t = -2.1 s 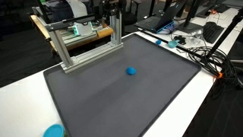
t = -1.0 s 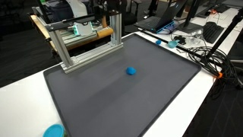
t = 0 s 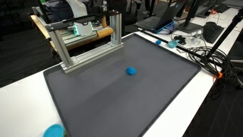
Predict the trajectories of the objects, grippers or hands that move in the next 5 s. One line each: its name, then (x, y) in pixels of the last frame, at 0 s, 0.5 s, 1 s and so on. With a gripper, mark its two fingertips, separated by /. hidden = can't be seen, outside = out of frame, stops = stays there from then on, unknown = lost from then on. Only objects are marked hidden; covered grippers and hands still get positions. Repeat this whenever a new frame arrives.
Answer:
gripper: (96, 2)/(111, 1) (95, 2)/outside (96, 3)/(109, 1) (97, 7)/(110, 5) (97, 10)/(110, 8) (97, 10)/(110, 8) (96, 11)/(110, 8) (97, 11)/(110, 9) (98, 12)/(109, 10) stops

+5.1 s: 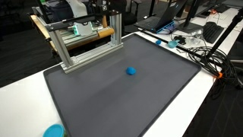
wooden roller with handle: (106, 27) (105, 27) (105, 27) (105, 27) (104, 27) (104, 27) (105, 27) (105, 27) (106, 27) (117, 27) (128, 32)
gripper: (97, 12)/(107, 10) (99, 11)/(107, 10) (99, 11)/(107, 10) (100, 12)/(107, 11) (97, 12)/(108, 10) (99, 13)/(107, 11) (97, 13)/(107, 11) (99, 12)/(105, 10) (100, 11)/(106, 10) (110, 8)/(117, 7) (128, 14)/(135, 13)

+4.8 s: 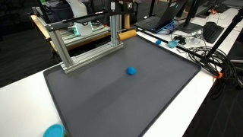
wooden roller with handle: (127, 28) (130, 39) (132, 46) (132, 51) (132, 55) (132, 57) (132, 59) (132, 60) (133, 61) (133, 63) (133, 64)
gripper: (123, 10)/(130, 9) (128, 23)/(135, 21) (131, 28)/(138, 26) (127, 36)/(134, 34) (130, 41)/(136, 38) (129, 43)/(135, 41) (129, 47)/(134, 44) (130, 49)/(136, 46) (130, 49)/(136, 46) (130, 51)/(136, 48) (130, 52)/(136, 49)

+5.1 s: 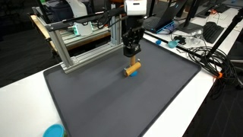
wooden roller with handle: (133, 64) (133, 65) (134, 65) (134, 65) (135, 66) (135, 67) (136, 68) (139, 72) (139, 61) (136, 64) (135, 66)
gripper: (130, 52)/(136, 49) (130, 53)/(136, 50) (131, 54)/(137, 50) (131, 54)/(137, 51) (132, 54)/(138, 51) (133, 55)/(139, 52) (133, 56)/(140, 53) (135, 59)/(143, 56) (135, 45)/(141, 42) (133, 51)/(138, 47) (132, 54)/(137, 50)

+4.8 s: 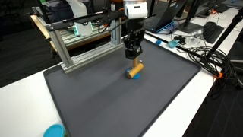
wooden roller with handle: (135, 66) (134, 65) (134, 65) (133, 65) (133, 65) (132, 65) (132, 65) (131, 65) (130, 65) stops
gripper: (132, 54)/(137, 51) (131, 53)/(136, 50) (131, 54)/(136, 51) (132, 54)/(137, 51) (131, 54)/(136, 51) (130, 54)/(136, 51) (130, 54)/(136, 51) (129, 54)/(135, 51) (128, 54)/(134, 51) stops

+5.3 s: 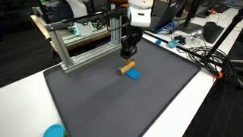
wooden roller with handle: (128, 64) (134, 56) (132, 53) (130, 54) (129, 54) (128, 56) (129, 57) (130, 59) (131, 64) stops
gripper: (127, 54)/(132, 50) (131, 42)/(135, 38) (131, 37)/(132, 33) (133, 36)/(130, 32) (131, 39)/(128, 35) (136, 40)/(130, 37) (137, 42)/(129, 39) (135, 47)/(128, 44) (136, 53)/(129, 50) stops

